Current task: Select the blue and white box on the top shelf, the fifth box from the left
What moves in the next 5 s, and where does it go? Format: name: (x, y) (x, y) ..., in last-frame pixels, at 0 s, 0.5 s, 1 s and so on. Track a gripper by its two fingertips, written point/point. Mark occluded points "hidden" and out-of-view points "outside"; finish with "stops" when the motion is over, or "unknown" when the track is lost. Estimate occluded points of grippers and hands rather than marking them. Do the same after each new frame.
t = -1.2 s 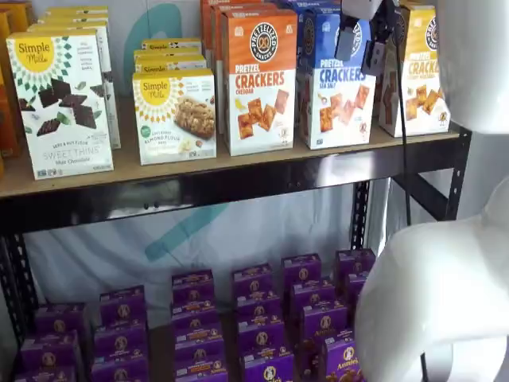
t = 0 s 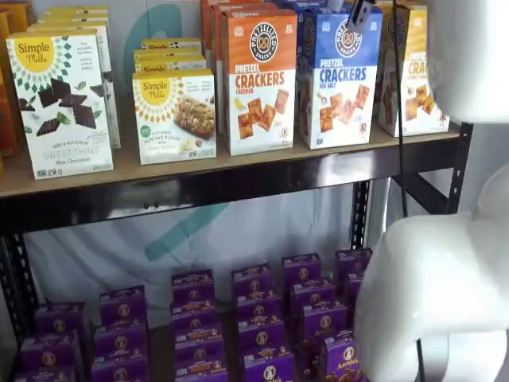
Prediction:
blue and white pretzel crackers box: (340, 78) (340, 78) (340, 78) (340, 78) (341, 78) (341, 79) (341, 79) (342, 78) (342, 78) (344, 79) (357, 91)
robot gripper: (334, 10)/(355, 29) (332, 4)/(345, 22) (334, 7)/(340, 25) (336, 11)/(342, 30) (338, 14)/(345, 34) (339, 18)/(346, 38) (340, 22)/(348, 42) (340, 22)/(348, 42) (340, 22)/(348, 42) (342, 23)/(350, 43) (352, 29)/(365, 52)

